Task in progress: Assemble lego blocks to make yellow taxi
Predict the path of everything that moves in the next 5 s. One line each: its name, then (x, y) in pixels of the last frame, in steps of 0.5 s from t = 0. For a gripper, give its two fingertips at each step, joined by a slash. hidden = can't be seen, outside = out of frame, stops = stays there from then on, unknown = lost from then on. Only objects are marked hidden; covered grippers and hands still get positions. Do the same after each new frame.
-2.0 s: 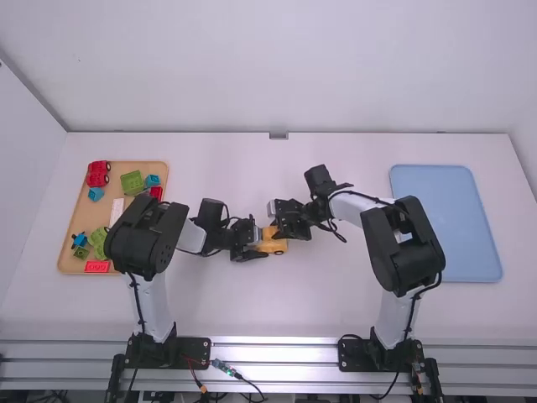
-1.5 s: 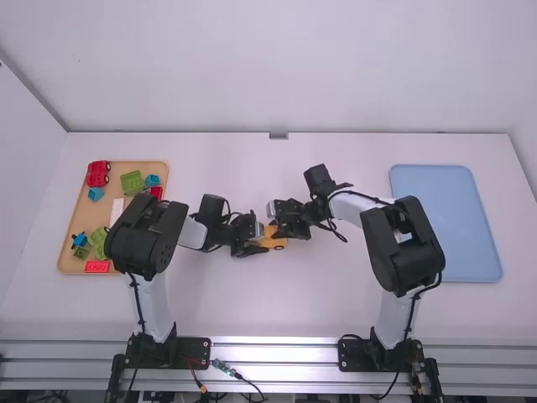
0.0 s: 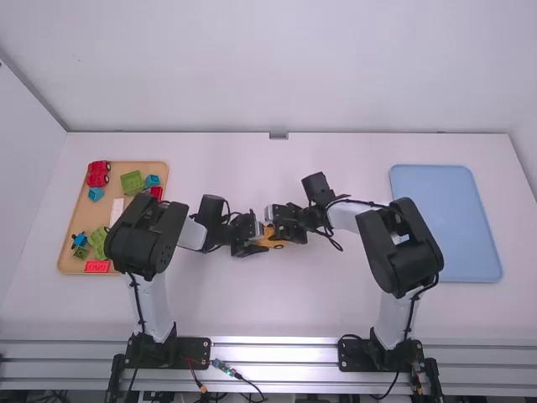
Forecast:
yellow wheeled car base: (269, 238) (269, 239) (269, 238) (269, 238) (270, 238) (270, 238) (271, 238) (275, 237) (279, 237) (280, 237) (280, 232)
robot's left gripper: (266, 230)/(268, 248) (266, 231)/(267, 249) (265, 228)/(267, 246) (266, 229)/(268, 247) (266, 229)/(268, 247) (267, 230)/(268, 248) (268, 227)/(269, 245) (276, 221)/(277, 251) (257, 215)/(263, 245) (225, 203)/(239, 230) (225, 202)/(239, 230)
robot's right gripper: (270, 237)/(269, 228) (269, 237)/(269, 228) (269, 236)/(268, 227) (273, 246)/(270, 226) (287, 238)/(280, 208) (291, 202)/(297, 173) (293, 232)/(302, 201) (290, 248)/(295, 215) (282, 247)/(284, 216) (270, 252)/(270, 221) (270, 246)/(272, 225)

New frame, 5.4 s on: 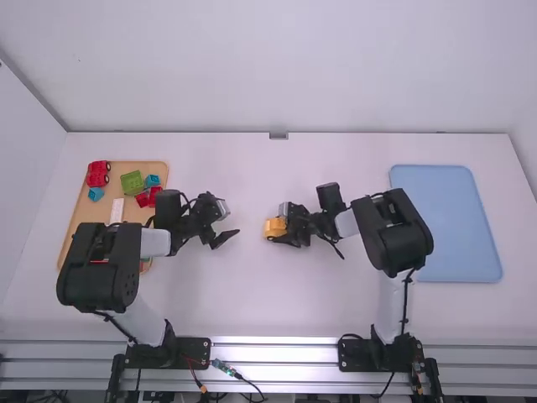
yellow wheeled car base: (280, 229) (347, 181) (427, 205) (427, 225) (430, 238) hidden hidden (430, 238) stops
yellow lego block: (280, 222) (349, 175) (431, 201) (433, 222) (435, 234) hidden hidden (435, 234) stops
robot's left gripper: (225, 202)/(239, 230) (225, 202)/(239, 230) (224, 198)/(239, 225) (222, 197)/(239, 223) (210, 183)/(234, 198) (206, 165)/(231, 174) (197, 155)/(225, 157) (187, 170)/(210, 172) (178, 198)/(191, 199) (183, 234)/(183, 234) (184, 252)/(184, 252)
robot's right gripper: (273, 237)/(274, 220) (337, 186)/(350, 173) (418, 205)/(438, 204) (413, 222)/(445, 227) (413, 210)/(448, 216) (392, 183)/(429, 184) (377, 180)/(413, 181) (365, 217)/(389, 217) (368, 248)/(380, 249) (378, 243)/(378, 243) (384, 234)/(384, 234)

